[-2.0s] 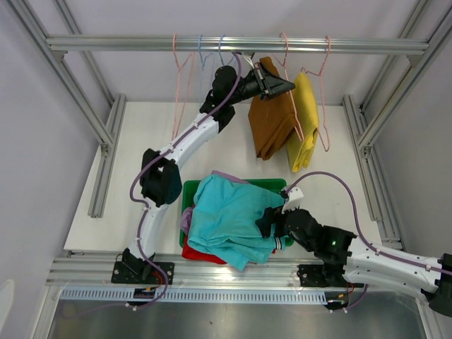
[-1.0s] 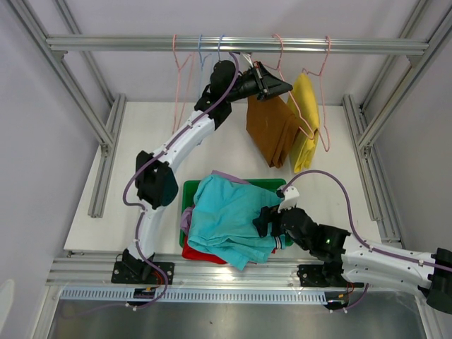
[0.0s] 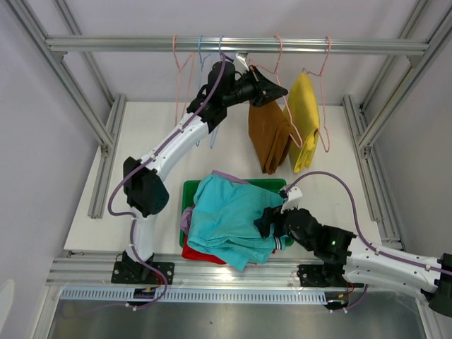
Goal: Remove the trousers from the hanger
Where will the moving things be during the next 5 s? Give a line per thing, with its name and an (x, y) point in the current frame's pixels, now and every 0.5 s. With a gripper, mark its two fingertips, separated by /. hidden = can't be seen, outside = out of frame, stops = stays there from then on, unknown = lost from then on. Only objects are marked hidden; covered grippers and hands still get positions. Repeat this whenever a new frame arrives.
brown trousers: (270, 127) (272, 131) (273, 134) (274, 137) (273, 134) (275, 124) (279, 137) (266, 145) (246, 148) (241, 147) (238, 147)
pink wire hanger: (276, 92) (279, 97) (282, 100) (284, 103) (287, 104) (293, 98) (296, 97) (276, 105) (246, 116) (242, 118) (242, 117)
yellow trousers on pink hanger: (304, 120) (307, 124) (308, 126) (307, 126) (308, 126) (309, 126) (315, 131) (301, 128) (277, 121) (266, 120) (265, 116)
blue wire hanger: (218, 90) (220, 97) (222, 101) (224, 101) (224, 102) (224, 102) (224, 102) (224, 102) (225, 102) (222, 102) (215, 101)
left gripper: (287, 91)/(287, 94) (291, 97)/(290, 100) (296, 103)/(295, 105) (301, 108)/(300, 111) (302, 114)/(302, 117) (299, 109)/(298, 112) (291, 101)/(290, 104) (269, 109)/(267, 112) (241, 125)/(240, 128) (236, 142)/(235, 145) (236, 155)/(234, 158)
right gripper: (254, 221)/(263, 237) (254, 221)/(263, 237) (254, 221)/(263, 238) (254, 222)/(263, 238) (254, 223)/(264, 239) (254, 223)/(264, 239) (253, 218)/(263, 235) (254, 202)/(264, 221) (257, 181)/(265, 203) (252, 148)/(266, 174) (234, 136)/(249, 157)

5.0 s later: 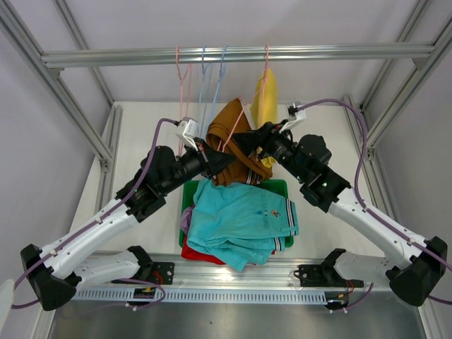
brown trousers: (237, 147) (239, 147) (240, 146) (242, 146) (242, 147) (242, 147) (243, 147) (245, 148) (252, 147) (261, 145) (267, 143)
pink wire hanger: (242, 117) (244, 116) (246, 114) (247, 113) (247, 114) (248, 114) (249, 115) (253, 117) (261, 116) (270, 113) (274, 112)
yellow trousers on pink hanger: (265, 116) (263, 114) (262, 112) (261, 112) (264, 114) (266, 114) (267, 115) (273, 116) (281, 115) (292, 114) (296, 118)
blue wire hanger: (215, 101) (216, 101) (217, 101) (218, 101) (219, 101) (220, 101) (221, 101) (223, 101) (225, 101) (234, 97) (241, 95)
left gripper: (236, 156)/(234, 159) (236, 157)/(235, 160) (237, 159)/(236, 161) (237, 156)/(236, 159) (240, 141)/(238, 144) (254, 128)/(253, 131) (250, 130)/(249, 133) (261, 132)/(260, 135) (269, 130)/(269, 133) (280, 126)/(279, 129) (283, 126)/(282, 128)
right gripper: (232, 135)/(247, 156) (240, 132)/(250, 152) (248, 128)/(253, 147) (254, 126)/(255, 144) (253, 127)/(255, 144) (257, 130)/(262, 148) (261, 131)/(267, 150) (273, 132)/(279, 153) (279, 143)/(284, 163) (282, 152)/(288, 172) (284, 161)/(291, 182)

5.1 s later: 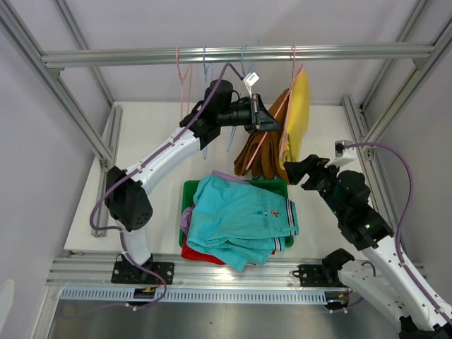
brown trousers: (267, 143) (256, 138) (248, 138) (223, 142) (222, 143) (219, 143) (219, 143) (220, 140) (221, 138) (227, 139) (250, 142)
pink wire hanger: (274, 112) (255, 127) (235, 131) (213, 133) (208, 133) (208, 133) (208, 133) (208, 132) (208, 131) (212, 130) (229, 133)
yellow trousers on pink hanger: (295, 119) (283, 126) (280, 127) (277, 124) (279, 123) (278, 124) (276, 124) (278, 124) (276, 124) (280, 124) (283, 124)
blue wire hanger: (241, 96) (241, 100) (234, 101) (219, 97) (217, 97) (217, 97) (217, 97) (217, 97) (217, 97) (220, 97) (234, 101)
left gripper: (282, 126)/(282, 129) (263, 135)/(263, 138) (238, 137)/(236, 140) (218, 136)/(216, 139) (214, 136)/(213, 138) (214, 136)/(213, 138) (214, 136)/(213, 138) (215, 135)/(213, 137) (215, 132)/(213, 135) (216, 132)/(214, 135) (224, 137)/(223, 139)
right gripper: (284, 163)/(292, 184) (284, 166)/(293, 188) (283, 153)/(271, 171) (240, 159)/(245, 180) (221, 153)/(232, 175) (212, 168)/(223, 189) (206, 162)/(218, 181) (211, 153)/(219, 171) (216, 145)/(223, 159) (224, 143)/(228, 149) (249, 151)/(252, 155)

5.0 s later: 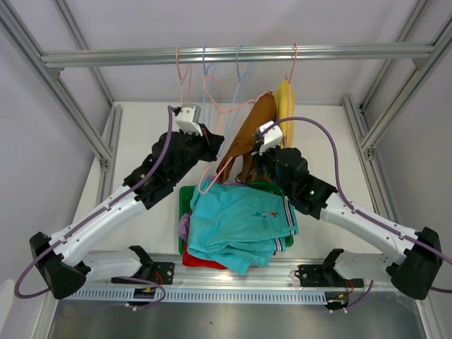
brown trousers: (251, 143) (254, 146) (253, 150) (252, 153) (260, 147) (278, 141) (296, 143) (302, 149) (308, 156) (309, 166) (286, 190)
pink wire hanger: (230, 133) (234, 134) (239, 134) (244, 134) (250, 135) (258, 137) (260, 140) (262, 143) (264, 145) (264, 146) (257, 139)
yellow trousers on pink hanger: (283, 124) (283, 124) (282, 124) (281, 124) (278, 124) (276, 124) (279, 123) (278, 123) (278, 122) (277, 121) (277, 116)
blue wire hanger: (235, 101) (236, 101) (240, 101) (246, 101) (249, 101) (249, 100) (249, 97) (248, 94) stops
left gripper: (225, 137)/(223, 140) (231, 138)/(229, 141) (235, 138)/(233, 141) (238, 139)/(236, 141) (242, 141)/(241, 143) (246, 143)/(245, 146) (248, 147)/(246, 149) (250, 149)/(249, 152) (253, 151)/(251, 154) (253, 151)/(252, 154) (244, 143)/(242, 146)
right gripper: (251, 152)/(254, 155) (253, 148)/(255, 151) (252, 144)/(254, 148) (252, 141)/(255, 144) (268, 135)/(270, 138) (297, 130)/(299, 133) (325, 128)/(326, 132) (331, 135)/(333, 139) (338, 142)/(339, 146) (336, 152)/(336, 157) (298, 176)/(299, 180)

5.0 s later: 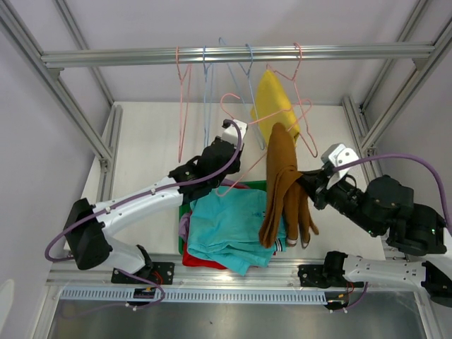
brown trousers: (286, 191) (251, 211) (235, 217) (233, 218) (231, 219) (227, 220) stops
pink wire hanger: (257, 138) (241, 133) (232, 126) (230, 124) (228, 122) (226, 119) (224, 124) (215, 139) (206, 155) (186, 164) (134, 146)
yellow trousers on pink hanger: (277, 116) (281, 127) stops
blue wire hanger: (246, 92) (240, 95) (238, 96) (238, 96) (234, 94) (231, 94) (234, 100) (234, 101) (234, 101) (235, 101) (240, 102)
left gripper: (244, 143)/(242, 145) (232, 138)/(230, 140) (224, 134)/(222, 136) (222, 132)/(220, 134) (222, 131)/(220, 133) (221, 129)/(218, 131) (216, 134)/(214, 137) (206, 153)/(204, 155) (196, 171)/(194, 174) (176, 184)/(174, 187) (139, 176)/(137, 179)
right gripper: (297, 177)/(298, 181) (241, 203)/(245, 208) (214, 232)/(232, 243) (213, 232)/(237, 247) (215, 218)/(231, 235) (216, 222)/(229, 238) (220, 222)/(233, 239) (228, 224)/(241, 241) (236, 226)/(250, 243) (241, 227)/(256, 244) (239, 227)/(255, 245)

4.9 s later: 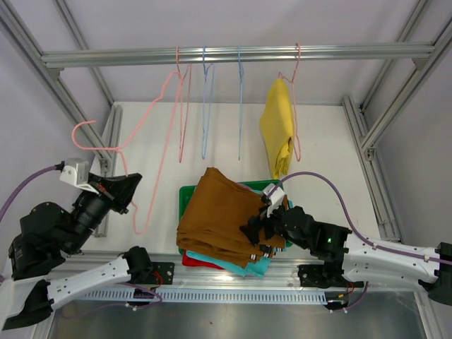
pink wire hanger: (138, 145) (110, 159) (130, 148) (148, 123) (157, 98) (171, 100) (174, 103) stops
left gripper: (142, 175)/(140, 178) (118, 181)/(116, 184) (131, 168)/(128, 169) (145, 126)/(142, 127) (152, 89)/(150, 90) (165, 86)/(163, 87) (168, 90)/(165, 91) (171, 107)/(165, 108) (177, 118)/(164, 114) (205, 124)/(180, 104) (238, 98)/(218, 91)
right gripper: (239, 227)/(255, 245) (239, 227)/(254, 244) (237, 225)/(253, 242) (237, 221)/(252, 237) (237, 214)/(252, 230) stops

